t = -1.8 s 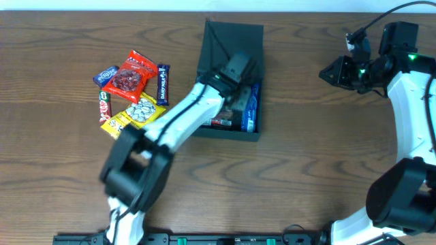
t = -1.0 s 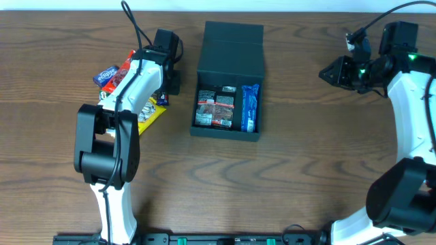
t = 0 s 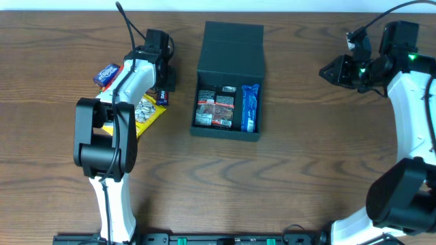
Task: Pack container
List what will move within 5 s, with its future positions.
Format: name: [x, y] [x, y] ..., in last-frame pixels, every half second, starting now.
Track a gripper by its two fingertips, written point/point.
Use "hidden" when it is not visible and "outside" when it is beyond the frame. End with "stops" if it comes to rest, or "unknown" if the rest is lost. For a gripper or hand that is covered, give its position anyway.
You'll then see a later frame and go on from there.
dark blue Dairy Milk bar: [163, 84] [163, 84] [163, 84] [163, 85] [175, 72] [227, 88] [241, 106] [239, 108] stops
robot's left gripper: [155, 79]/[171, 81] [159, 82]/[173, 84] [162, 85]/[171, 86] [163, 86]/[170, 87] [173, 67]/[178, 67] [235, 91]/[239, 91] [243, 105]/[248, 106] [237, 102]/[253, 104] [206, 79]/[227, 83] [109, 61]/[136, 58] [115, 66]/[146, 70]
robot's right gripper: [321, 72]/[325, 74] [321, 72]/[325, 73] [321, 72]/[325, 73] [321, 72]/[325, 73] [323, 71]/[327, 72] [333, 73]/[338, 75] [332, 76]/[337, 77] [333, 76]/[337, 78] [333, 76]/[338, 78] [333, 73]/[339, 75] [328, 74]/[342, 78]

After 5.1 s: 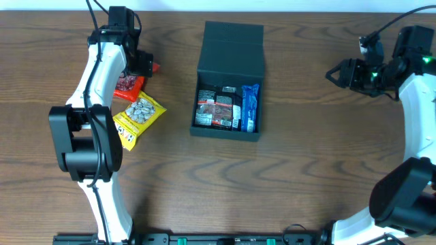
red candy bag: [131, 76] [131, 76] [131, 76] [134, 73] [161, 58] [211, 82] [219, 95] [216, 99] [216, 100] stops
robot's left gripper: [115, 63]/[146, 67] [122, 63]/[151, 69] [124, 69]/[152, 76] [132, 71]/[139, 73] [155, 50]/[163, 52] [220, 81]/[227, 81] [219, 96]/[227, 96] [210, 89]/[232, 96] [229, 77]/[231, 78] [222, 91]/[223, 91] [215, 95]/[216, 95]
robot's right gripper: [328, 75]/[342, 80] [327, 76]/[342, 82] [327, 74]/[342, 81] [329, 70]/[343, 76] [330, 67]/[344, 73] [347, 67]/[363, 75] [349, 67]/[365, 76] [348, 70]/[364, 79] stops

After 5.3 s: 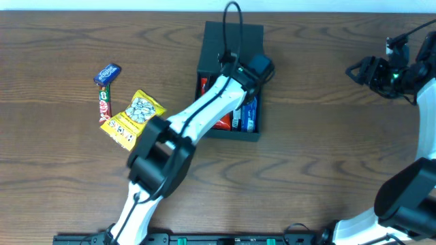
yellow Hacks candy bag: [134, 119] [134, 119] [134, 119] [134, 119] [134, 119] [134, 119] [134, 119] [134, 119] [135, 118] [138, 115] [149, 100]
robot's left gripper: [216, 86]/[216, 86] [234, 96]/[235, 96] [236, 104]/[236, 104] [228, 102]/[229, 102] [223, 69]/[224, 69] [153, 80]/[154, 80] [124, 105]/[149, 110] [126, 112]/[153, 119] [127, 111]/[153, 120] [136, 112]/[146, 116] [149, 94]/[157, 96]

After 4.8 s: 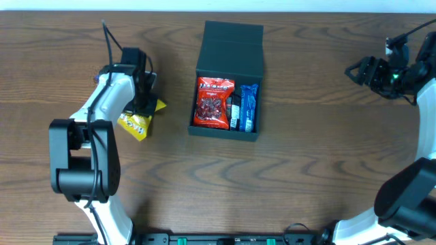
yellow Hacks candy bag: [140, 112] [181, 96] [236, 90] [244, 102] [242, 106] stops
robot's left gripper: [141, 108]/[148, 110] [172, 69]/[179, 70] [236, 80]/[241, 80] [242, 97]/[256, 94] [229, 94]/[254, 90] [133, 55]/[163, 41] [114, 55]/[147, 44] stops
robot's right gripper: [346, 71]/[364, 80] [346, 71]/[364, 81] [346, 70]/[365, 80] [346, 71]/[365, 81] [351, 76]/[357, 79] [283, 81]/[283, 81] [240, 101]/[240, 101] [239, 107]/[239, 107] [246, 88]/[246, 88] [251, 99]/[251, 99] [252, 99]/[252, 99]

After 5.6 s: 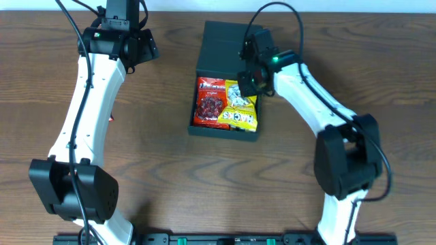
robot's left gripper: [114, 55]/[147, 46] [114, 55]/[147, 46] [114, 52]/[148, 42] [114, 53]/[148, 43] [107, 53]/[142, 44] [91, 78]/[119, 58] [81, 72]/[112, 60] [88, 62]/[118, 65] [97, 65]/[125, 71] [102, 67]/[120, 71] [105, 69]/[117, 71]
robot's right gripper: [248, 89]/[248, 89] [250, 91]/[250, 91] [238, 108]/[238, 108] [239, 120]/[239, 120] [233, 86]/[236, 85] [248, 65]/[276, 62] [247, 65]/[277, 62] [247, 66]/[277, 62] [247, 65]/[277, 62] stops

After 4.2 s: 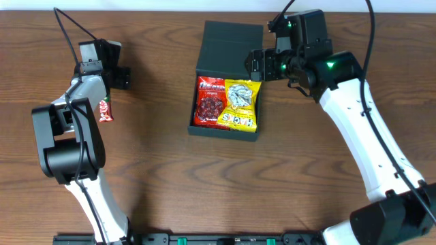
robot's left gripper: [99, 66]/[123, 71] [103, 67]/[120, 72] [105, 69]/[117, 71] [111, 43]/[123, 45] [180, 75]/[192, 78] [209, 88]/[221, 91] [206, 88]/[218, 91] [199, 82]/[222, 90] [154, 57]/[187, 61] [81, 94]/[116, 87] [93, 103]/[123, 96]
robot's right gripper: [246, 63]/[277, 60] [248, 62]/[279, 59] [248, 62]/[279, 59] [265, 53]/[297, 56] [298, 46]/[331, 53] [300, 52]/[333, 58] stops

